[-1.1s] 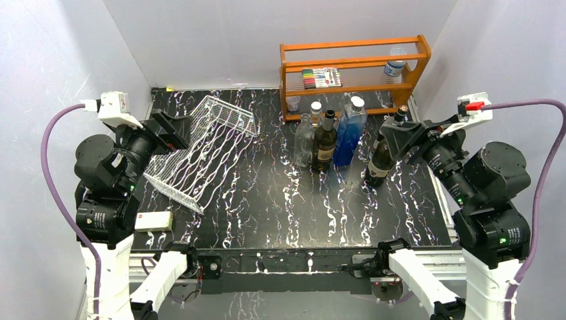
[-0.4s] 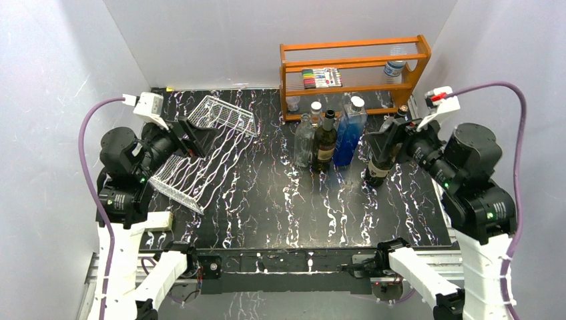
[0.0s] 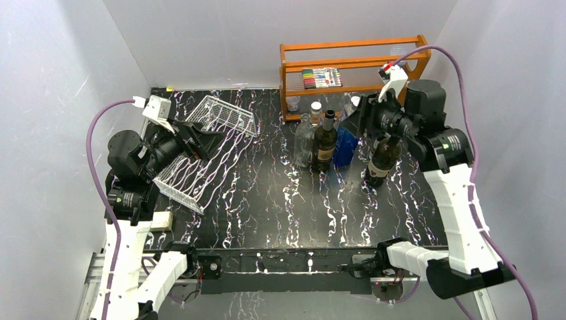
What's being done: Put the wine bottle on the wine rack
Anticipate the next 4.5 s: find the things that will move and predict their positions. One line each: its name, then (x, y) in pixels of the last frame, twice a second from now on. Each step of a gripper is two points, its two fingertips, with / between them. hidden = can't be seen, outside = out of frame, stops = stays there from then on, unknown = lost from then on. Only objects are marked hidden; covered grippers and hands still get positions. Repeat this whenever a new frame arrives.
clear empty glass bottle: (303, 144) (303, 144) (303, 144) (303, 144) (303, 144) (303, 146) (298, 160) (295, 175) (292, 183) (291, 187)
robot's left gripper: (202, 124)/(225, 132) (196, 124)/(220, 128) (189, 127)/(214, 126) (189, 128)/(214, 126) (191, 129)/(216, 127) (193, 132)/(218, 133) (223, 152)/(241, 160) (259, 174)/(274, 190) (275, 181)/(283, 201) (283, 186)/(288, 201)
robot's right gripper: (342, 122)/(355, 119) (303, 128)/(321, 122) (293, 124)/(315, 119) (293, 114)/(314, 112) (296, 119)/(311, 117) (298, 123)/(308, 121) (297, 142)/(306, 139) (304, 156)/(312, 154) (303, 163)/(312, 162) (299, 165)/(307, 164)

